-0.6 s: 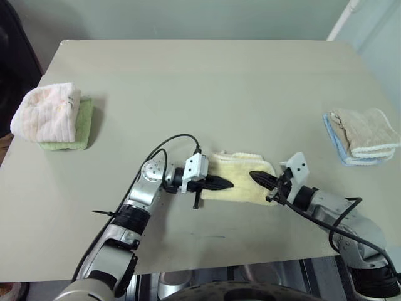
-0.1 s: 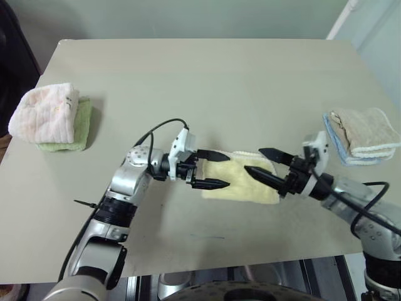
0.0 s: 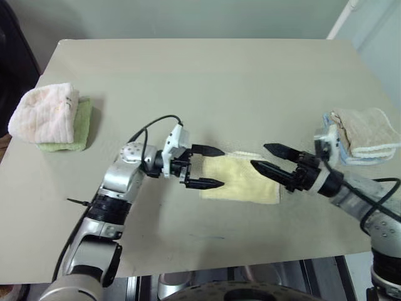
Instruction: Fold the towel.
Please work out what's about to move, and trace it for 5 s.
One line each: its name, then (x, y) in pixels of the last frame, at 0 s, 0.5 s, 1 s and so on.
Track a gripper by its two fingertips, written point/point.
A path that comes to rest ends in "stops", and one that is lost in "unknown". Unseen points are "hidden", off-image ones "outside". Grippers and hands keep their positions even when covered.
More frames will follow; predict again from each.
yellow towel: (239, 177) (239, 177) (239, 177) (238, 178) (234, 178) (254, 156) (318, 101) (383, 93) (380, 105) (378, 108) (377, 114)
left gripper: (225, 154)/(224, 184) (217, 140)/(220, 169) (210, 131)/(217, 159) (210, 134)/(217, 162) (211, 137)/(217, 165) (211, 135)/(218, 162) (212, 130)/(221, 155) (221, 132)/(230, 157) stops
right gripper: (263, 145)/(250, 161) (265, 166)/(261, 174) (263, 181)/(267, 184) (247, 179)/(252, 182) (244, 180)/(247, 182) (263, 156)/(266, 159) (325, 101)/(328, 106) (400, 92)/(400, 97) (396, 102)/(396, 108) (393, 105)/(393, 112) (389, 114)/(388, 121)

